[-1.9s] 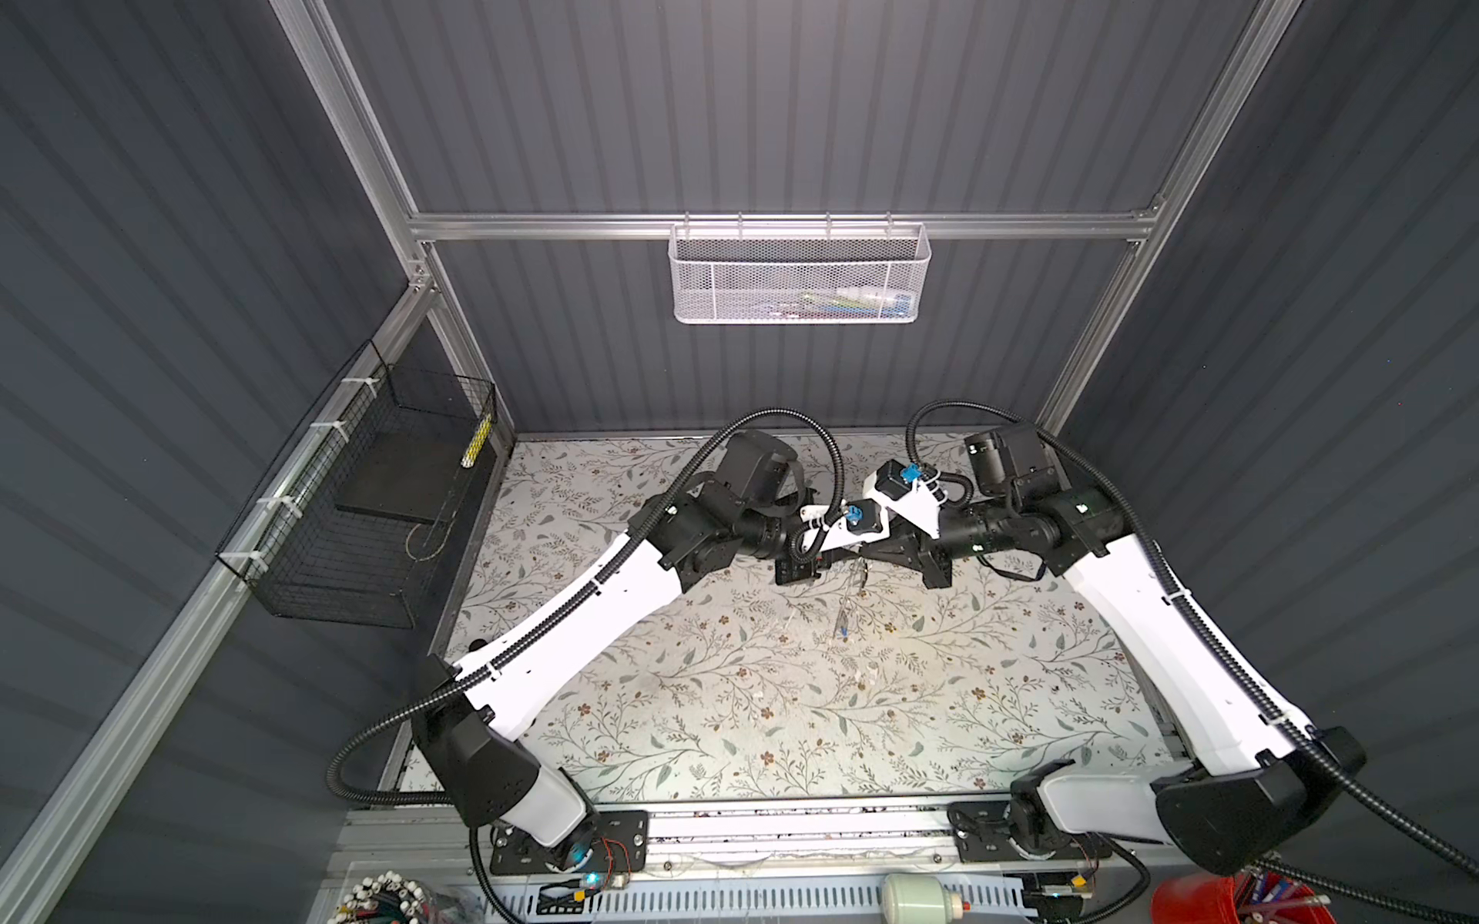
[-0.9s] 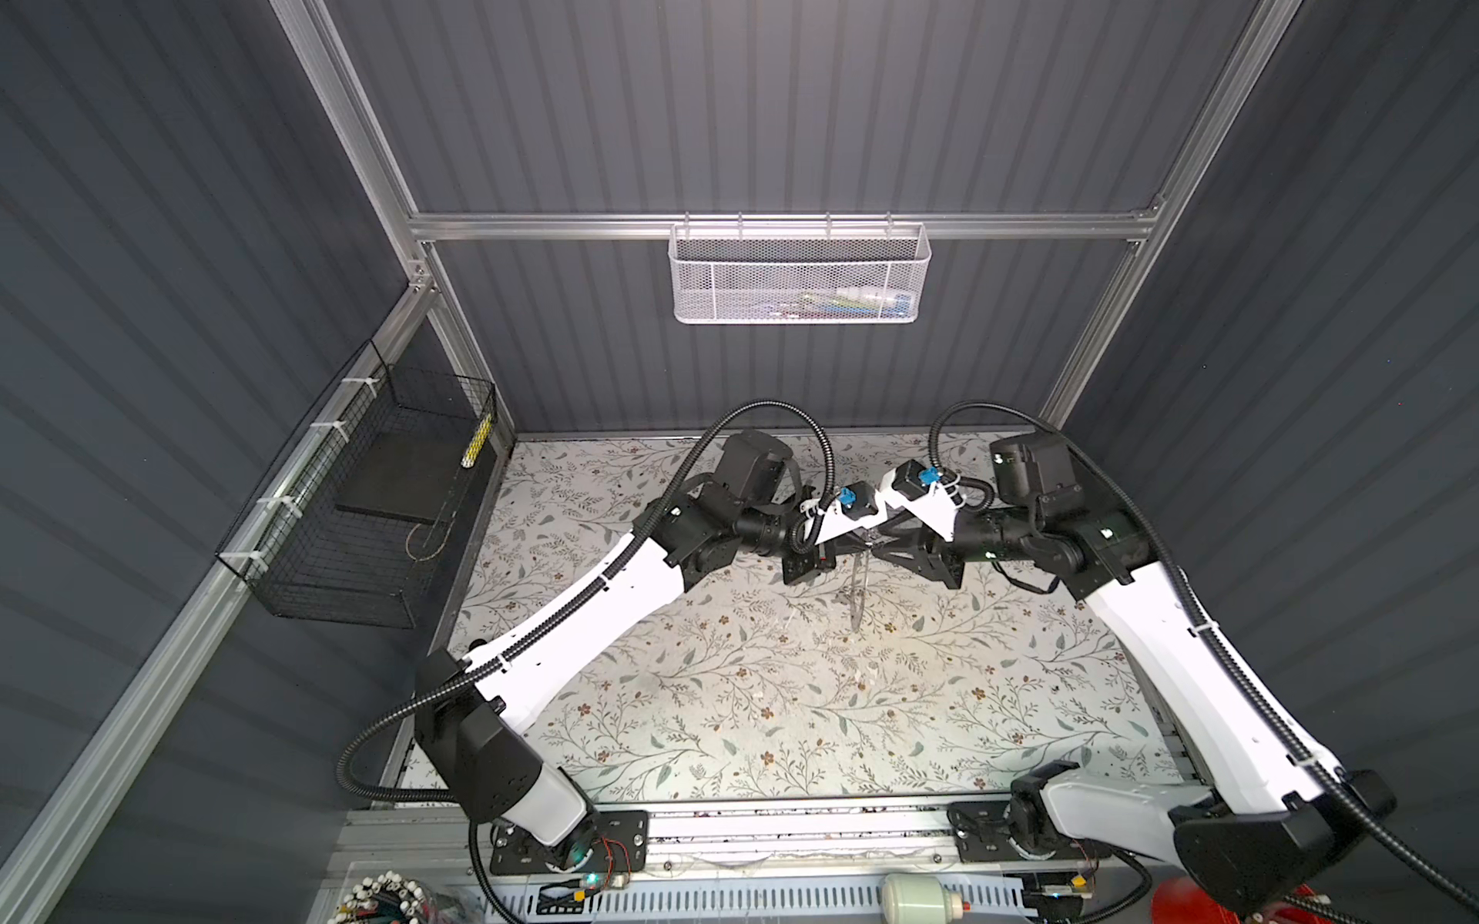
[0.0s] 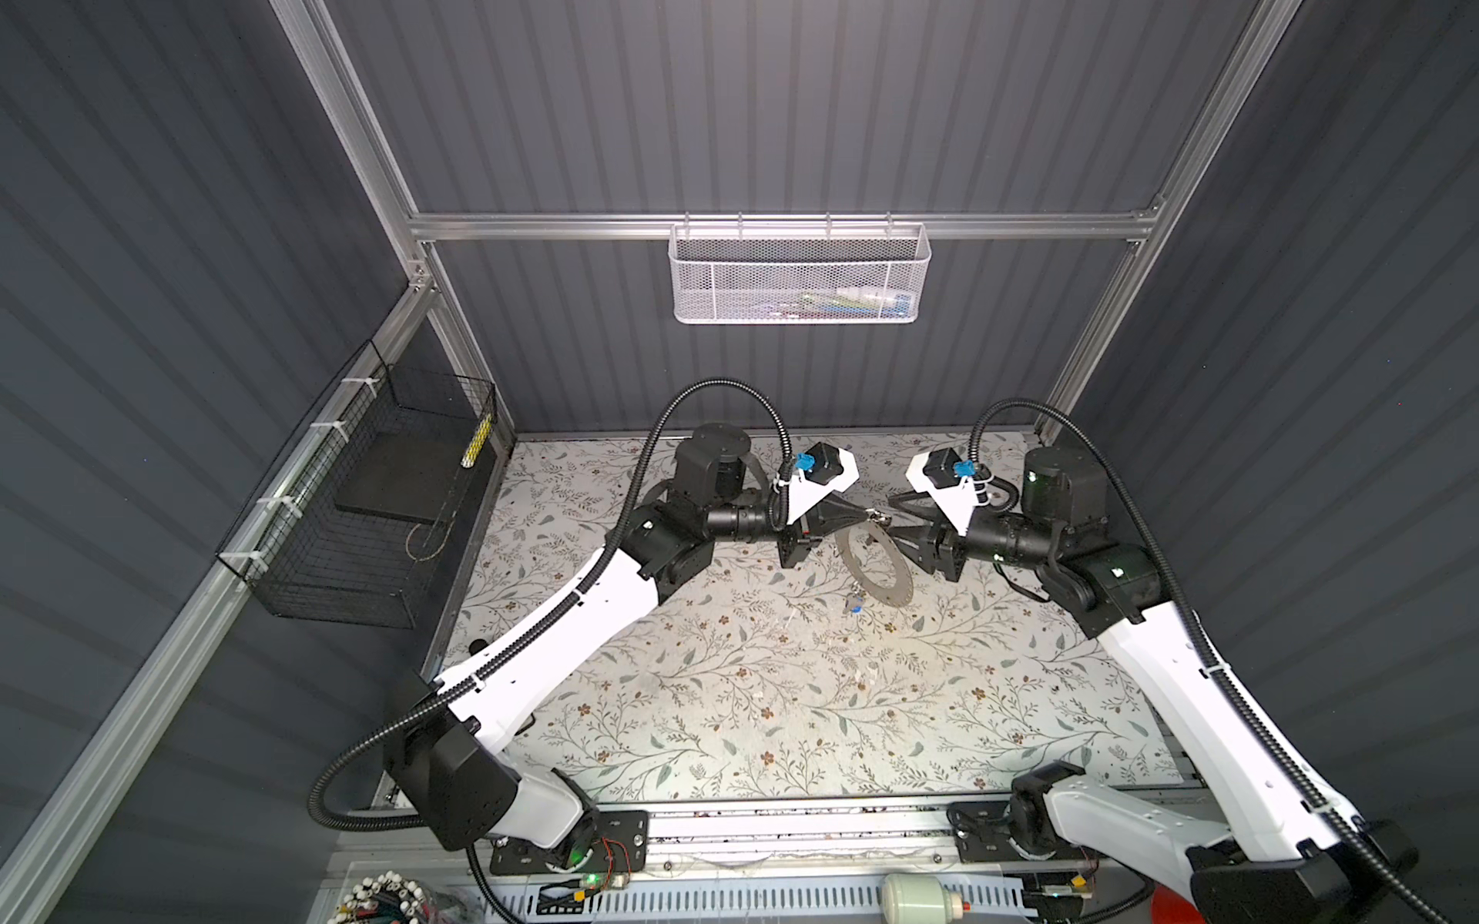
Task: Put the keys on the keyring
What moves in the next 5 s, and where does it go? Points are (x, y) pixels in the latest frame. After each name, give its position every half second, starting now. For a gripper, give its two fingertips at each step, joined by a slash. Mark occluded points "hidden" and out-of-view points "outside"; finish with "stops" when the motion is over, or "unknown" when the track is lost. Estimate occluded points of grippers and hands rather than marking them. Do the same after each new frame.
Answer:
large flat metal keyring: (873, 564) (857, 566) (857, 558) (855, 547) (849, 540) (849, 535) (853, 535) (853, 537) (853, 543) (860, 548) (863, 551)
key with blue tag: (853, 605) hidden (848, 580) (834, 576) (824, 570) hidden hidden hidden (839, 577) (864, 568) (874, 569)
key with black tag: (876, 515) (876, 515) (878, 507) (878, 498) (874, 492) (866, 487) hidden hidden (857, 494) stops
robot's left gripper: (865, 516)/(866, 516) (868, 518)/(868, 518) (868, 505)/(868, 505) (868, 492)/(868, 492) (867, 489)/(867, 489) (858, 485)/(858, 486) (854, 493)/(855, 494) (855, 490)/(855, 490) (852, 492)/(852, 492) (854, 499)/(855, 500) (858, 507)/(858, 508)
robot's right gripper: (876, 531)/(889, 502) (868, 534)/(871, 519) (875, 524)/(875, 522) (873, 514)/(874, 513) (864, 511)/(864, 509) (854, 504)/(855, 503) (857, 509)/(858, 508) (858, 504)/(859, 502) (864, 510)/(873, 496) (865, 522)/(880, 498) (879, 512)/(885, 501)

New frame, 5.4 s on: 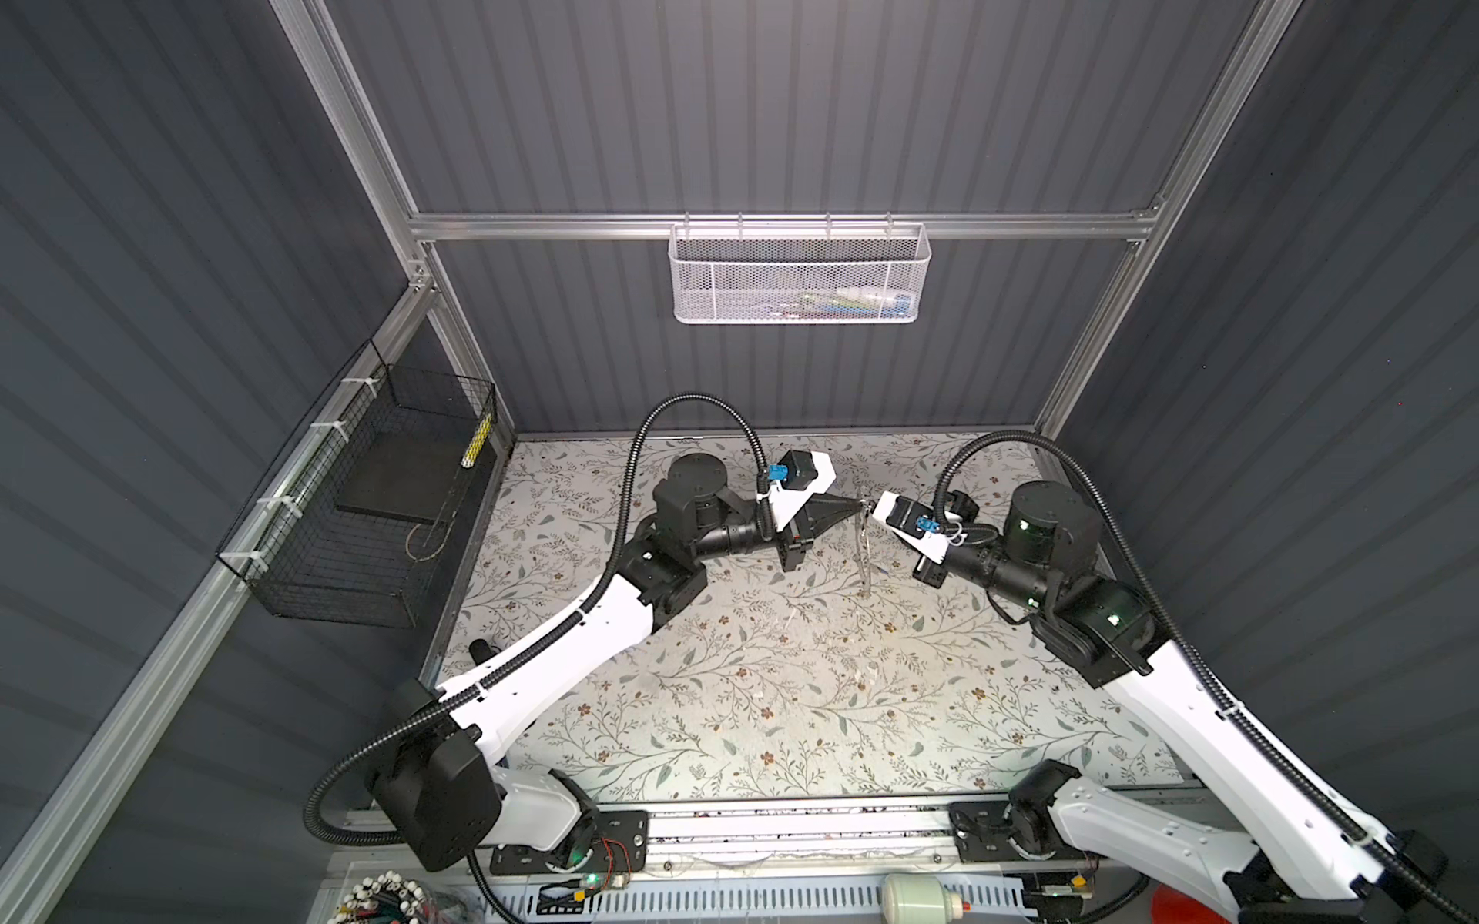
key with blue tag: (867, 580) (816, 584) (793, 580) (818, 568) (865, 583) (839, 577) (828, 581) (847, 593) (845, 590) (840, 587) (832, 582)
robot's right gripper: (874, 509)/(875, 506) (870, 503)/(870, 503) (861, 500)/(861, 500) (864, 513)/(883, 488) (856, 517)/(874, 492) (851, 533)/(867, 506) (862, 539)/(874, 514) (861, 529)/(869, 505) (855, 527)/(858, 514) (868, 527)/(868, 525) (871, 518)/(872, 516)

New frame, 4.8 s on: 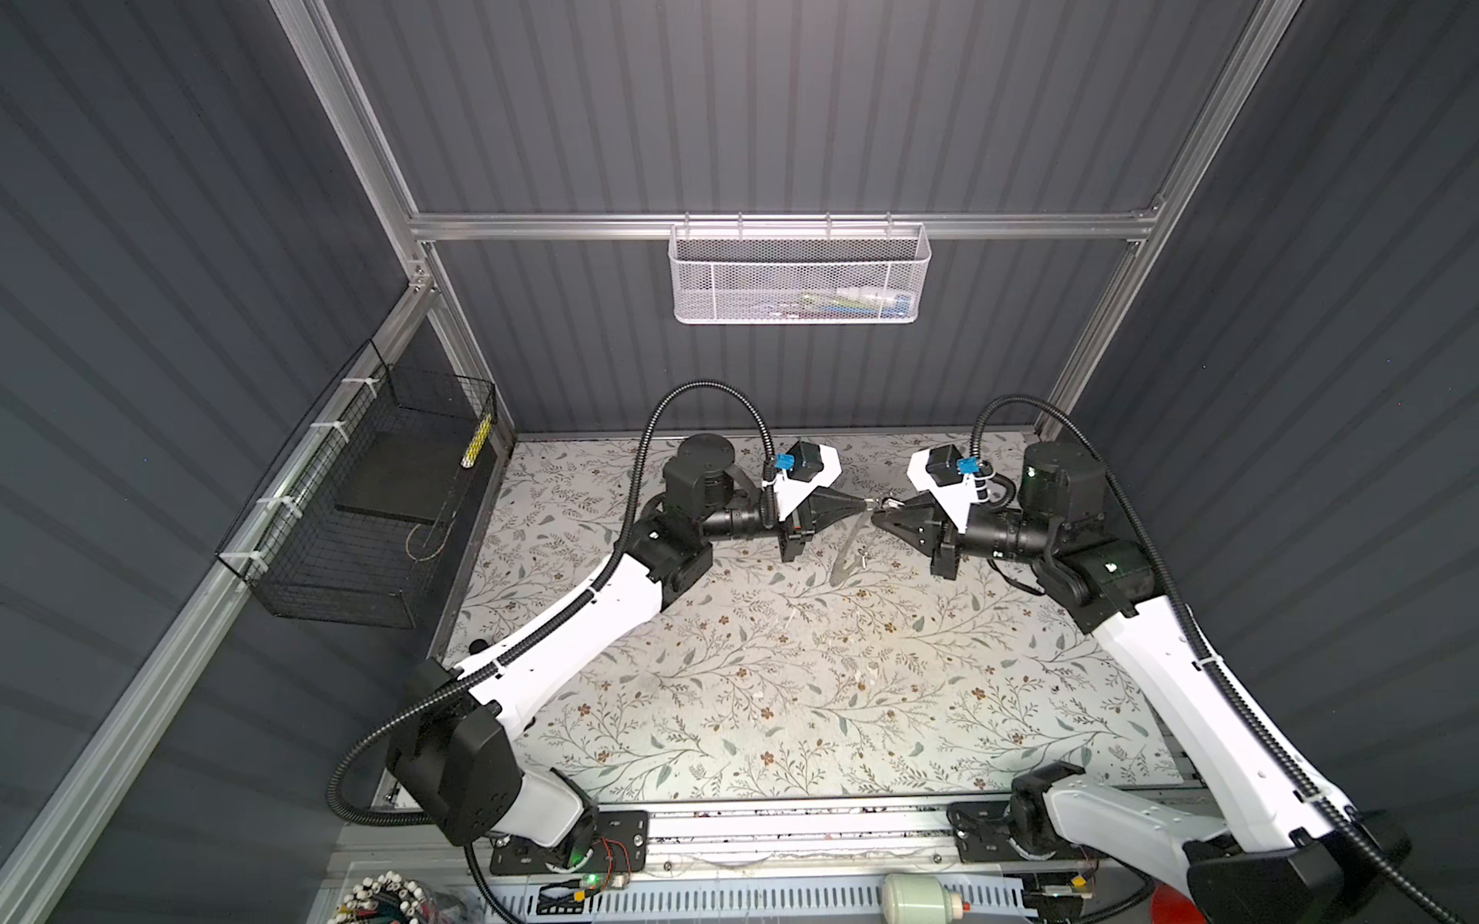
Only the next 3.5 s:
large flat metal keyring: (850, 547) (841, 554) (772, 543) (785, 549) (818, 579) (834, 594) stops
key with blue tag: (834, 577) (827, 589) (767, 575) (765, 535) (793, 538) (805, 546) stops
key with black tag: (878, 501) (871, 497) (781, 497) (814, 552) (865, 604) (885, 629) stops
robot's left gripper: (862, 503)/(862, 504) (838, 496)/(845, 517) (690, 485)/(728, 507) (655, 512)/(700, 529) (660, 511)/(702, 529) (644, 516)/(691, 534) (558, 540)/(616, 540) (572, 535)/(626, 534)
robot's right gripper: (874, 517)/(874, 515) (866, 514)/(867, 513) (783, 512)/(783, 511) (800, 553)/(801, 552) (871, 606)/(872, 605) (890, 647)/(902, 634) (949, 576)/(1004, 567) (946, 570)/(997, 567)

